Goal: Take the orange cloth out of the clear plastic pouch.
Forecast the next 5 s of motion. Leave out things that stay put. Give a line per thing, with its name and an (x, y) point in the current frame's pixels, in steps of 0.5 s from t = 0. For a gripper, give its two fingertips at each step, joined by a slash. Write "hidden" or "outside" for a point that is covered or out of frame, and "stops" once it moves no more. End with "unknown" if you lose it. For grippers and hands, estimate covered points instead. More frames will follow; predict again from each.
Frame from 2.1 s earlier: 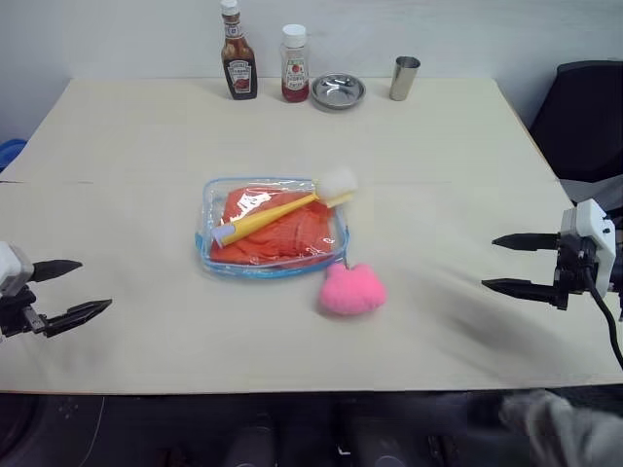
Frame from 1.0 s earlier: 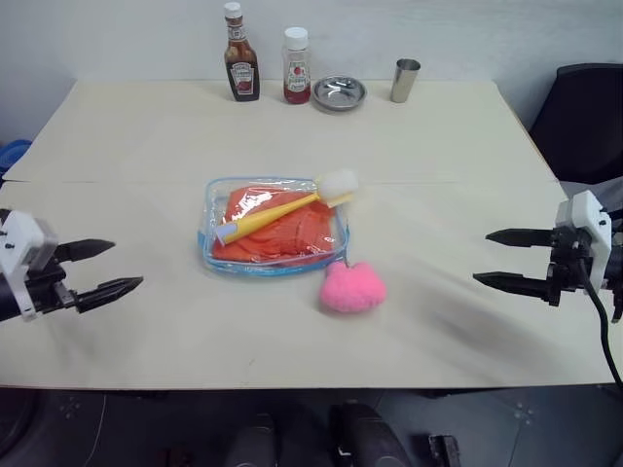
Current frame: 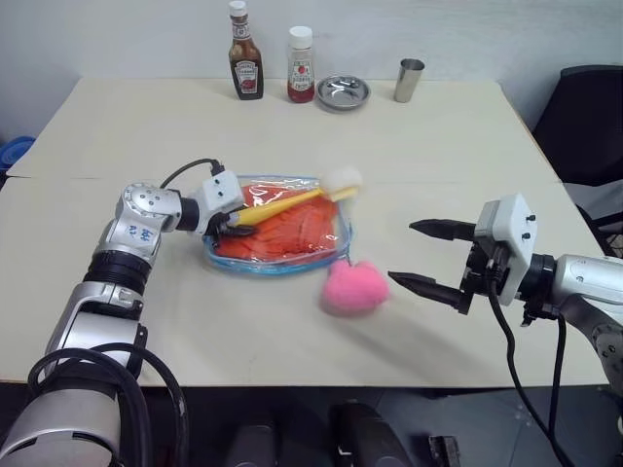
yellow sponge brush: (292, 202) (206, 156) (89, 215) (84, 234) stops
left gripper: (245, 211)/(256, 231) (173, 193)/(189, 204) (67, 251)/(91, 254) (106, 254)/(130, 268) (243, 236)/(245, 281) (240, 256)/(241, 266) (237, 276)/(235, 288) (233, 269)/(231, 285) (243, 258)/(245, 289) (246, 267)/(246, 283) (240, 272)/(238, 279)
right gripper: (409, 226)/(387, 273) (378, 233)/(366, 283) (359, 237)/(352, 287) (368, 240)/(359, 289) (386, 247)/(371, 295) (390, 253)/(375, 301) (400, 270)/(389, 319) (404, 270)/(393, 320) (393, 270)/(384, 322) (386, 267)/(380, 321) (387, 274)/(382, 327)

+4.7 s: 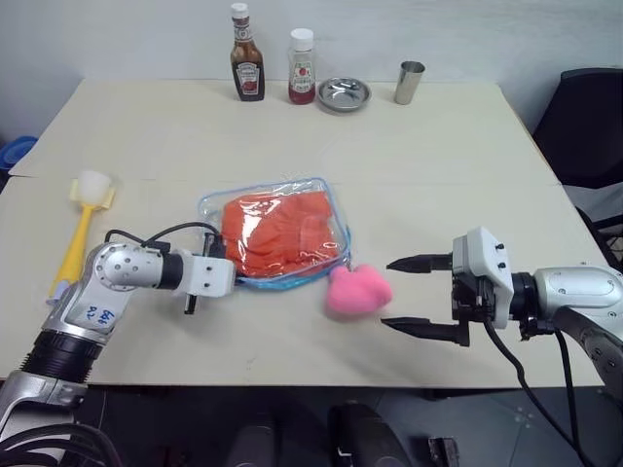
clear plastic pouch with blue trim: (275, 234) (274, 238) (274, 238) (274, 238) (277, 238) (276, 238) (272, 238) (272, 236) (262, 234) (290, 228) (310, 250)
orange cloth: (278, 233) (275, 237) (275, 237) (275, 237) (281, 238) (278, 237) (274, 237) (274, 236) (267, 234) (291, 228) (310, 250)
pink plush keychain: (358, 291) (363, 297) (363, 296) (361, 298) (322, 316) (330, 317) (327, 315) (326, 314) (323, 313) (265, 308) (208, 301)
left gripper: (244, 275)/(244, 282) (237, 270)/(234, 276) (255, 270)/(255, 290) (272, 270)/(274, 301) (285, 265)/(286, 297) (306, 280)/(303, 312) (319, 307)/(311, 337) (313, 313)/(311, 325) (311, 312)/(308, 323) (247, 305)/(247, 316) (188, 293)/(190, 304)
right gripper: (386, 267)/(380, 320) (387, 279)/(384, 332) (386, 280)/(379, 321) (386, 289)/(375, 314) (346, 319)/(339, 331) (357, 318)/(352, 352) (396, 254)/(396, 289) (346, 240)/(351, 272) (328, 253)/(333, 261) (354, 251)/(357, 255) (378, 275)/(382, 280)

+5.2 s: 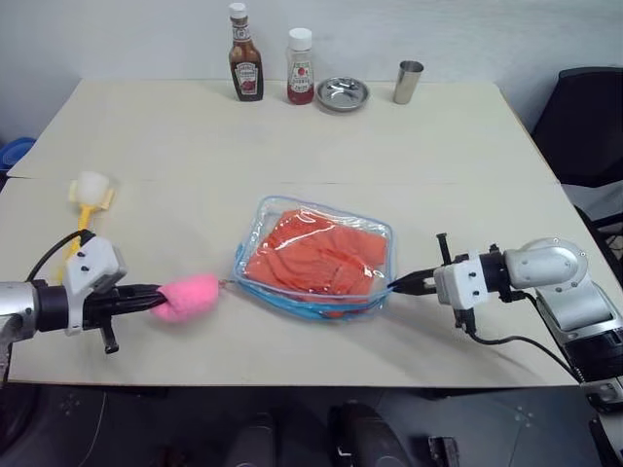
clear plastic pouch with blue trim: (317, 259) (320, 255) (327, 254) (329, 251) (343, 241) (358, 247) (357, 245) (354, 239) (359, 242) (364, 243) (316, 233)
orange cloth: (317, 259) (320, 255) (327, 254) (330, 253) (346, 244) (355, 247) (356, 243) (354, 236) (365, 248) (391, 288) (477, 305)
pink plush keychain: (186, 298) (210, 302) (221, 301) (220, 302) (238, 306) (281, 298) (278, 299) (276, 298) (281, 297) (291, 297) (249, 290)
left gripper: (165, 288)/(167, 300) (162, 241)/(172, 268) (215, 209)/(225, 241) (258, 241)/(261, 258) (313, 239)/(313, 245) (333, 251)/(332, 257) (338, 250)/(338, 255) (341, 242)/(342, 248) (340, 235)/(341, 240) (337, 236)/(335, 241) (280, 233)/(278, 239)
right gripper: (387, 285)/(391, 290) (408, 255)/(404, 293) (408, 260)/(404, 314) (400, 264)/(394, 317) (384, 276)/(374, 329) (356, 263)/(345, 289) (354, 263)/(348, 287) (342, 263)/(338, 276) (356, 272)/(357, 278) (394, 321)/(397, 328) (488, 334)/(492, 339)

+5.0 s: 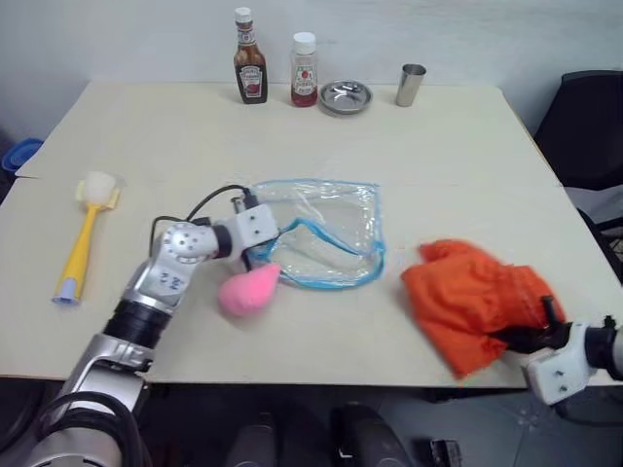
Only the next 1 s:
clear plastic pouch with blue trim: (316, 233) (325, 254) (321, 253)
orange cloth: (477, 305) (459, 247) (457, 249)
pink plush keychain: (249, 290) (246, 328) (243, 328)
left gripper: (280, 233)/(278, 239) (301, 270)/(300, 274) (279, 247)/(286, 271)
right gripper: (488, 334)/(492, 339) (460, 276)/(460, 284) (467, 255)/(449, 290)

